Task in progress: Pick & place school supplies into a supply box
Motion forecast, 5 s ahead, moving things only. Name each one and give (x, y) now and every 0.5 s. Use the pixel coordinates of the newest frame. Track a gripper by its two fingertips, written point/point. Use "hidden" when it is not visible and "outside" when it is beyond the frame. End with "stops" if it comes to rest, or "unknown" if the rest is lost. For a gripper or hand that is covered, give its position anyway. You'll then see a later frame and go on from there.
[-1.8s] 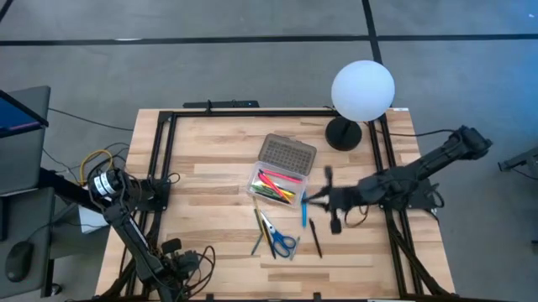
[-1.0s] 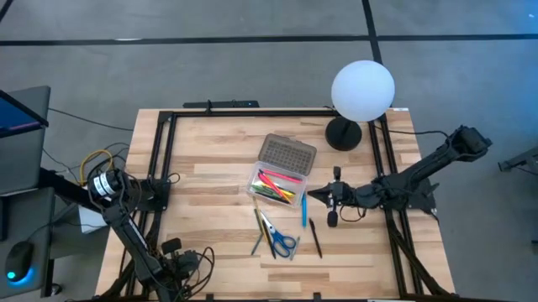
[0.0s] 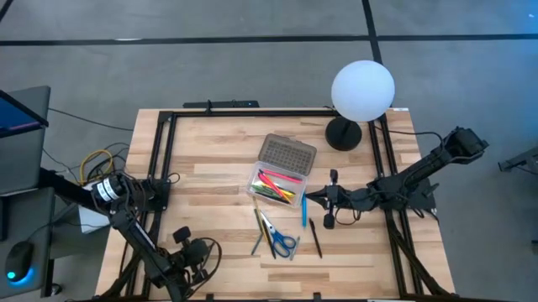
robot's left gripper: (207, 247)/(207, 248) (208, 247)/(208, 247) (204, 249)/(206, 255) (208, 250)/(208, 250) (210, 251)/(210, 251) (215, 251)/(215, 251) (222, 263)/(222, 263) (224, 273)/(224, 273) (224, 275)/(224, 275) (227, 271)/(227, 271) (247, 241)/(247, 241)

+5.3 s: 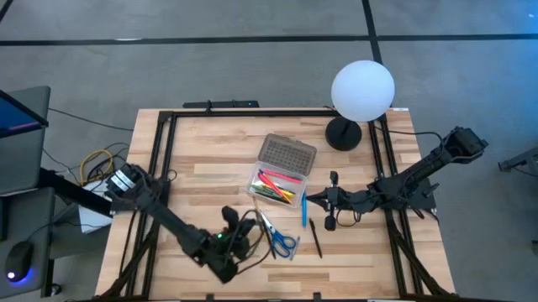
robot's left gripper: (255, 220)/(255, 220) (272, 199)/(272, 199) (276, 183)/(276, 185) (277, 181)/(276, 187) (278, 211)/(278, 211) (275, 232)/(275, 232) (266, 259)/(266, 259) (250, 287)/(250, 287) (237, 297)/(237, 297) outside (252, 244)/(252, 244)
robot's right gripper: (306, 198)/(306, 198) (306, 199)/(306, 199) (307, 199)/(307, 199) (307, 199)/(307, 199) (308, 199)/(308, 199) (308, 199)/(308, 199) (308, 199)/(308, 199) (307, 199)/(307, 199) (307, 203)/(307, 203) (307, 215)/(307, 215) (308, 231)/(308, 231)

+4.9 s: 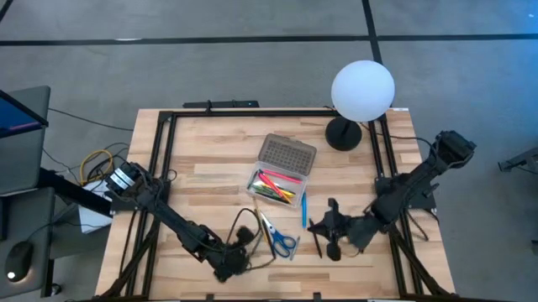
robot's left gripper: (251, 258)/(251, 258) (250, 230)/(250, 230) (245, 229)/(245, 229) stops
robot's right gripper: (307, 229)/(307, 229) (312, 235)/(312, 234) (314, 233)/(317, 229) (313, 235)/(316, 231) (314, 235)/(317, 231) (316, 233)/(317, 232) (319, 234)/(319, 233) (314, 229)/(314, 228) (289, 194)/(289, 193) (271, 177)/(272, 176) (269, 182)/(271, 178)

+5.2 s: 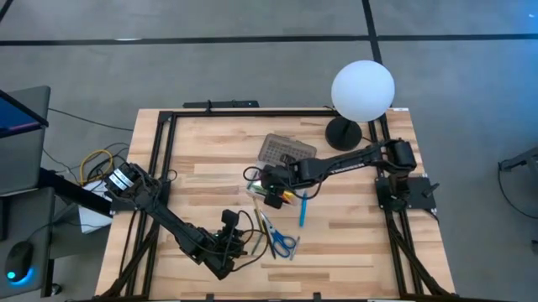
robot's left gripper: (244, 232)/(244, 232) (254, 257)/(254, 257) (260, 238)/(261, 246) (259, 236)/(261, 244) (253, 234)/(256, 242) (245, 233)/(245, 242) (245, 235)/(245, 239) (245, 236)/(245, 238) (245, 237)/(245, 239) (245, 237)/(245, 239) (249, 240)/(249, 242)
robot's right gripper: (269, 184)/(271, 178) (284, 187)/(287, 179) (315, 202)/(319, 194) (330, 224)/(334, 216) (331, 228)/(334, 221) stops

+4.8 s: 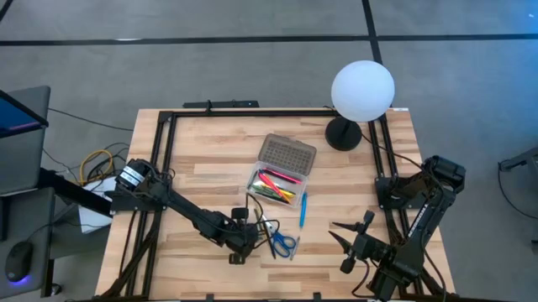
robot's left gripper: (247, 238)/(247, 240) (252, 240)/(252, 241) (271, 203)/(271, 204) (274, 179)/(274, 180) (275, 176)/(275, 177) (273, 175)/(273, 182) (250, 195)/(250, 201) (239, 222)/(241, 229) (232, 241)/(233, 248) stops
robot's right gripper: (329, 231)/(332, 223) (329, 231)/(332, 223) (329, 231)/(332, 223) (328, 233)/(332, 225) (328, 233)/(331, 226) (324, 230)/(328, 223) (309, 214)/(313, 209) (305, 210)/(309, 206) (298, 213)/(303, 208) (300, 214)/(305, 210) (310, 219)/(315, 215)

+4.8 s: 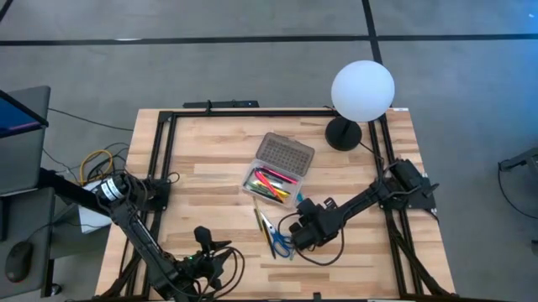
blue marker: (306, 209) (312, 221) (318, 232) (319, 241) (317, 244) (315, 243) (314, 242) hidden hidden hidden hidden
robot's right gripper: (306, 216)/(311, 212) (317, 228)/(319, 226) (331, 245)/(332, 243) (332, 254)/(334, 250) (326, 251)/(329, 244) (321, 248)/(323, 241) (316, 245)/(319, 239) stops

